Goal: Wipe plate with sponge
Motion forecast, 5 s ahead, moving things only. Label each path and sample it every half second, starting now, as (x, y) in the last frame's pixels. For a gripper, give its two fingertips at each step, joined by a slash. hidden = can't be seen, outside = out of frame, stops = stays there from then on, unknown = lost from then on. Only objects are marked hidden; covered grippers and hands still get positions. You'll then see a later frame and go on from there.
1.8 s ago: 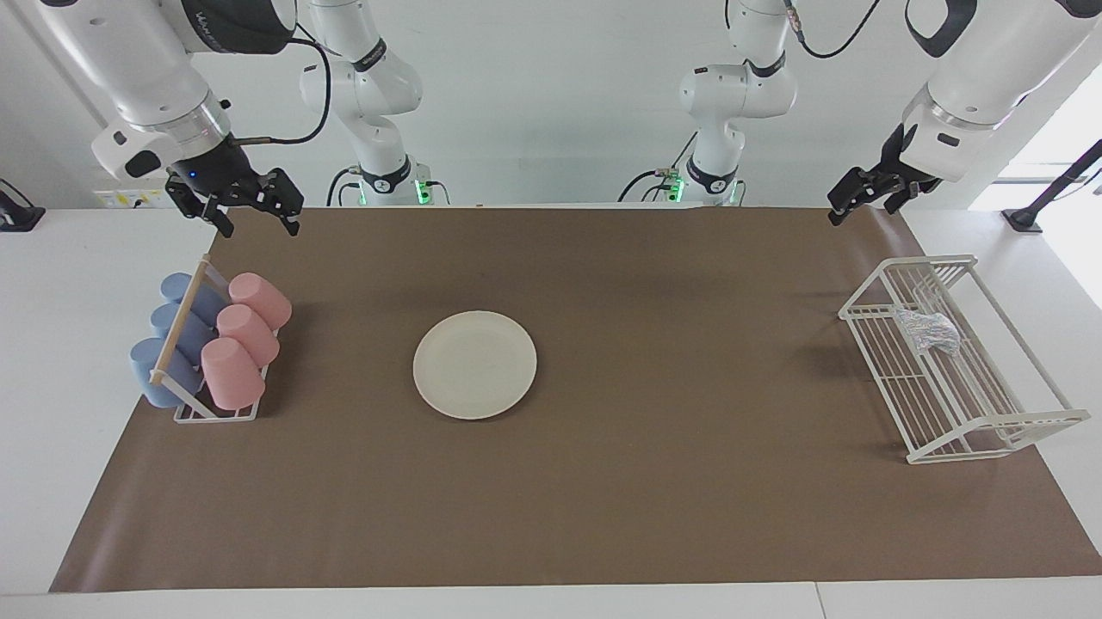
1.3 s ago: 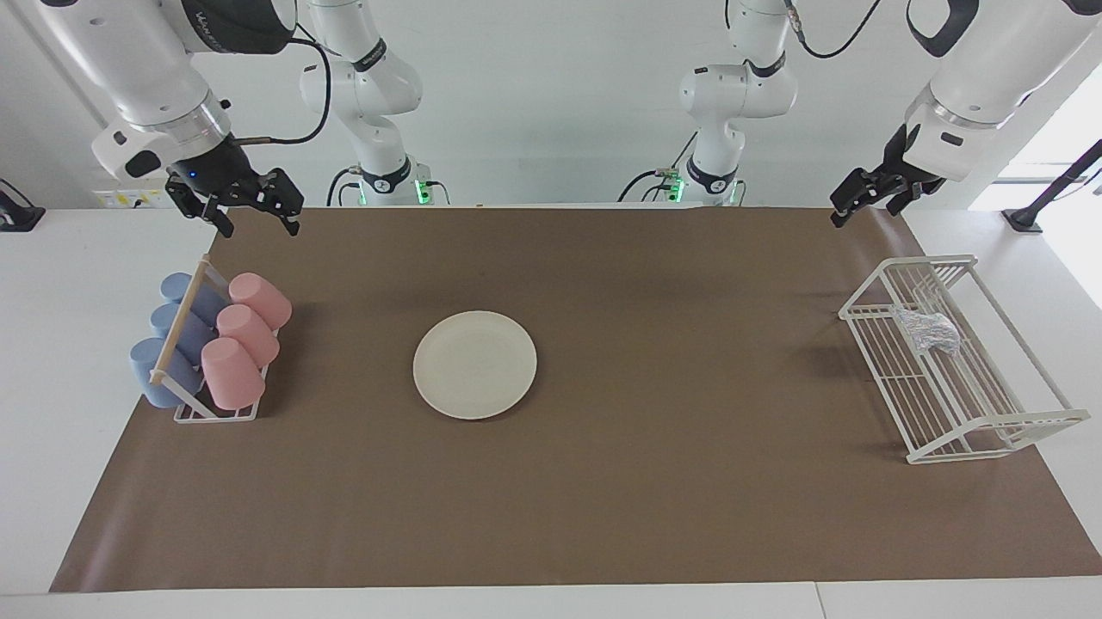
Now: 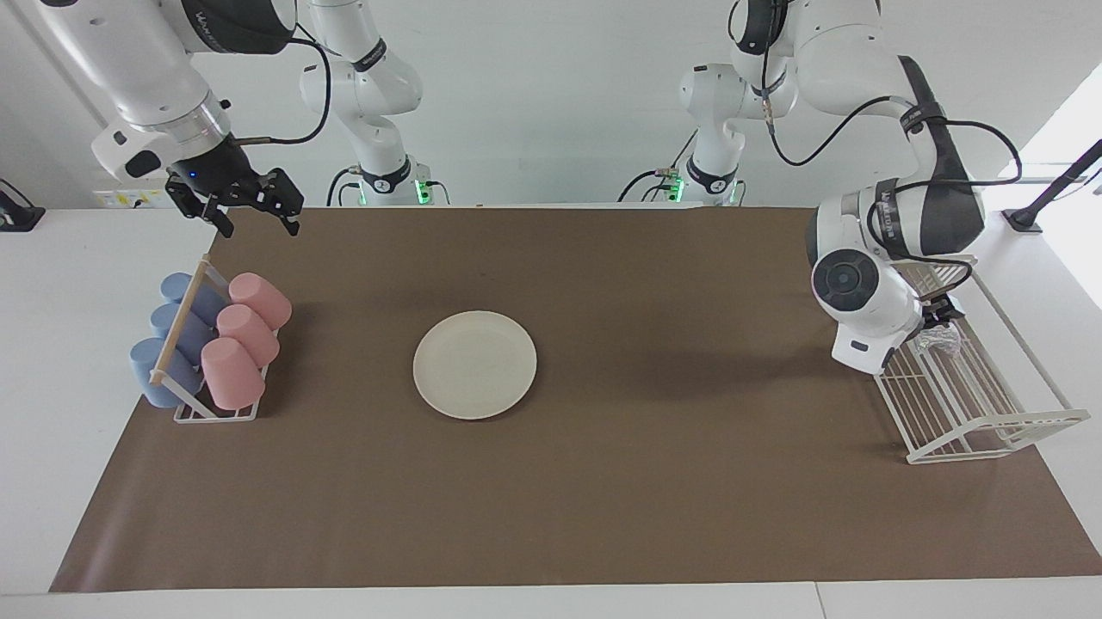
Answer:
silvery mesh sponge: (926, 330) (926, 330) (929, 330) (921, 323) (831, 272) (780, 227) (707, 216) (633, 192) (582, 183) (579, 177) (578, 173)
robot's left gripper: (885, 341)/(943, 319) (897, 349)/(949, 331) (921, 339)/(926, 338) (918, 332)/(922, 331) (839, 279)/(842, 278) (800, 229)/(801, 229) (733, 219)/(733, 220) (659, 198)/(659, 199) (600, 187)/(600, 189) (598, 181)/(598, 183) (598, 177)/(598, 179)
robot's right gripper: (232, 233)/(293, 232) (232, 233)/(293, 232) (232, 233)/(293, 232) (231, 235)/(293, 234) (238, 235)/(298, 238) (263, 216)/(312, 236) (336, 177)/(367, 212) (402, 155)/(422, 195) (472, 139)/(489, 177) (537, 136)/(549, 172) (563, 146)/(573, 179)

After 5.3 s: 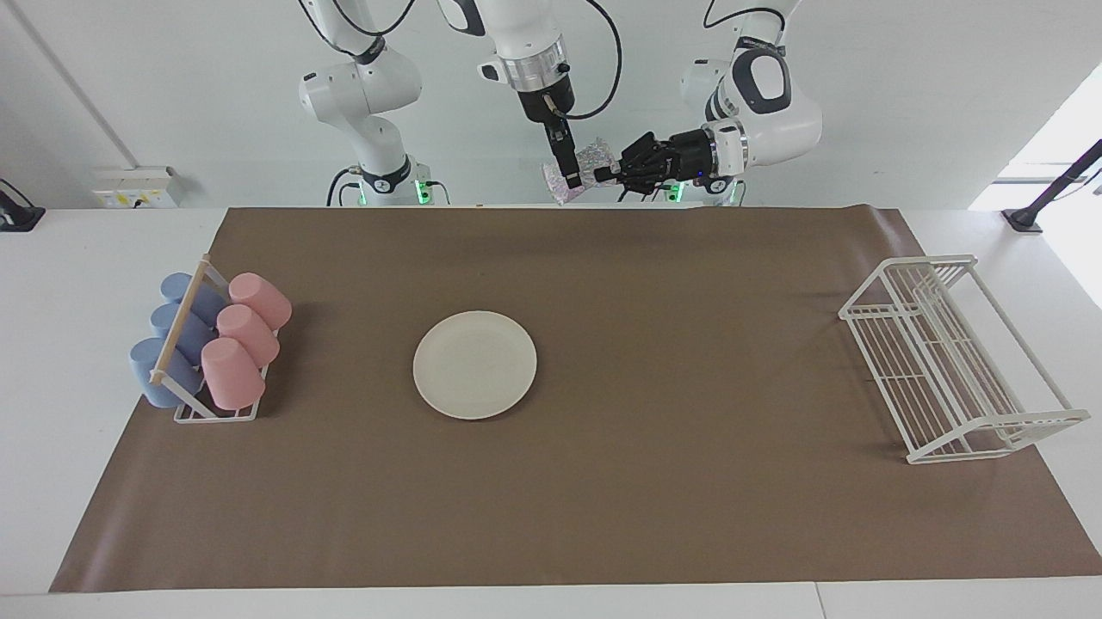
silvery mesh sponge: (579, 172) (579, 169) (579, 167) (568, 186) (527, 268) (510, 340) (483, 360) (467, 368) (507, 353) (472, 368) (473, 368)
robot's left gripper: (598, 176)/(598, 178) (596, 172)/(596, 174) (595, 169)/(595, 171) (599, 158)/(599, 182) (625, 179)/(634, 207) (649, 207)/(673, 230) (680, 228)/(713, 245) (693, 237)/(730, 250) stops
robot's right gripper: (566, 155)/(576, 187) (578, 165)/(586, 184) (580, 174)/(582, 178) (577, 179)/(579, 182) (536, 286)/(538, 289) (514, 344)/(516, 347) (481, 367)/(482, 370) (460, 375)/(462, 377) (515, 356)/(517, 359) (469, 376)/(471, 379) (469, 376)/(471, 378)

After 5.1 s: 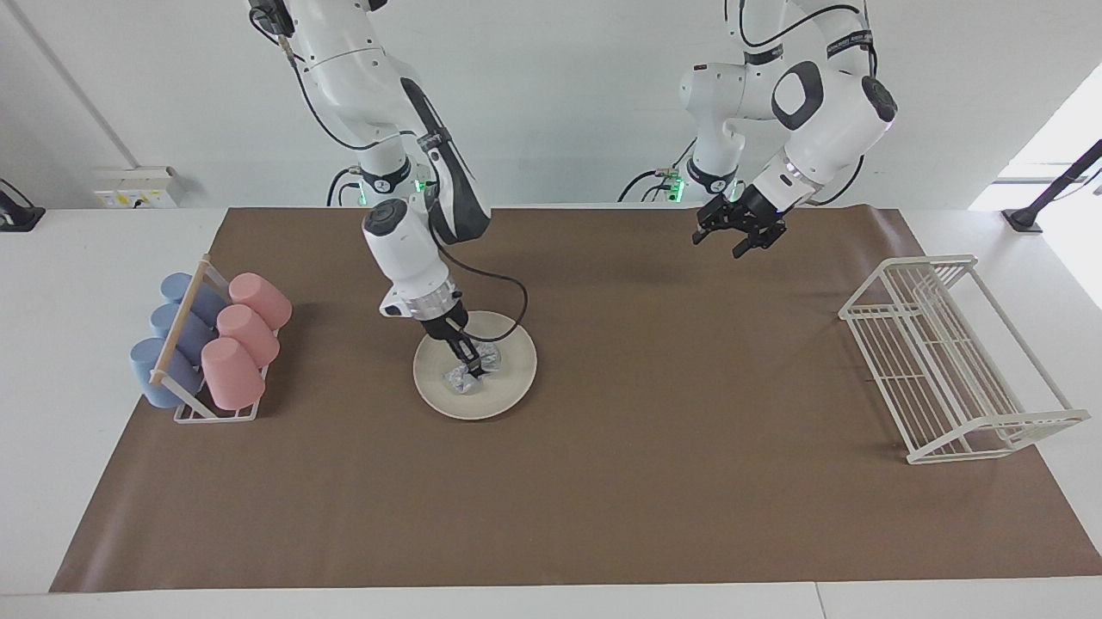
silvery mesh sponge: (474, 368) (510, 350) (531, 268) (553, 191) (582, 177) (582, 177) (582, 177) (581, 177) (585, 187) (598, 213) (622, 236)
robot's left gripper: (696, 242)/(733, 255) (701, 243)/(738, 255) (705, 244)/(742, 256) (694, 233)/(721, 246) (677, 188)/(688, 211) (621, 159)/(633, 187) (604, 172)/(612, 186) (606, 179)/(607, 180) (607, 179)/(608, 180) (618, 205)/(619, 206) (635, 228)/(637, 228)
robot's right gripper: (476, 373)/(478, 376) (514, 355)/(516, 358) (528, 295)/(530, 298) (557, 198)/(558, 202) (585, 187)/(586, 191) (584, 187)/(585, 191) (584, 188)/(585, 191) (583, 188)/(584, 191) (538, 171)/(560, 197) (422, 188)/(470, 209) (325, 208)/(383, 217)

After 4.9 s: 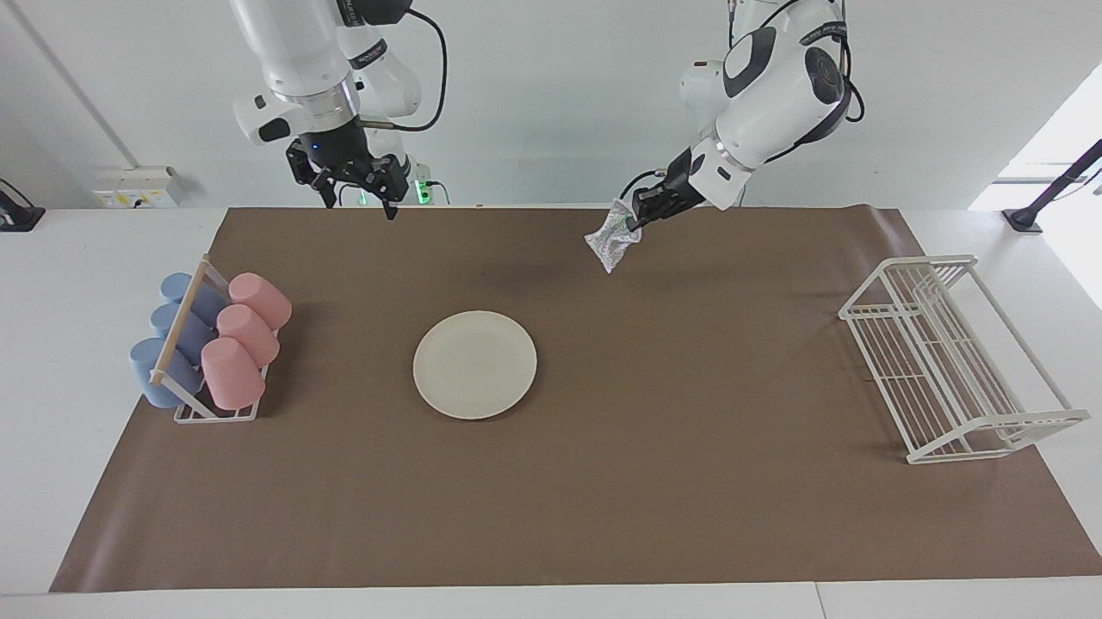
silvery mesh sponge: (613, 236) (681, 234) (755, 233) (822, 246) (897, 277) (923, 306) (926, 323) stops
robot's left gripper: (631, 227)/(632, 226) (690, 221)/(692, 220) (758, 211)/(760, 210) (808, 231)/(810, 229) (876, 268)/(878, 267) (918, 310)/(920, 309) (908, 316)/(911, 315) (898, 324)/(924, 311) (883, 329)/(932, 305) (860, 328)/(914, 299) (844, 284)/(894, 257)
robot's right gripper: (335, 206)/(392, 216) (261, 224)/(323, 225) (240, 234)/(302, 230) (233, 232)/(296, 229) stops

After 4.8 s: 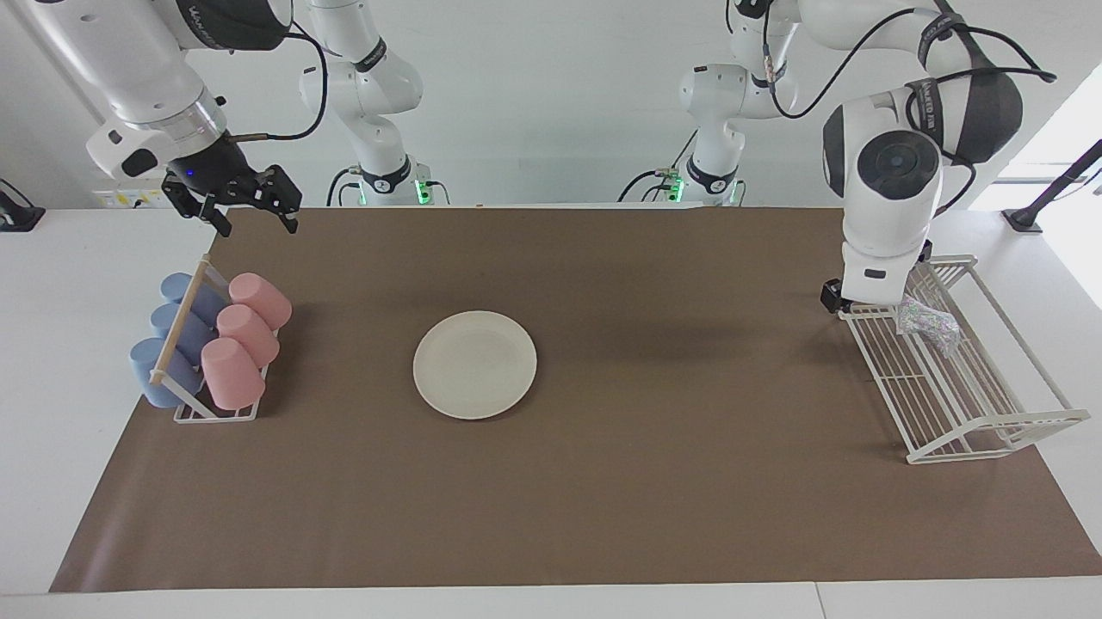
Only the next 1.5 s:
robot's left gripper: (847, 307)/(900, 276) (845, 239)/(895, 221) (821, 221)/(870, 209) (828, 218)/(878, 206)

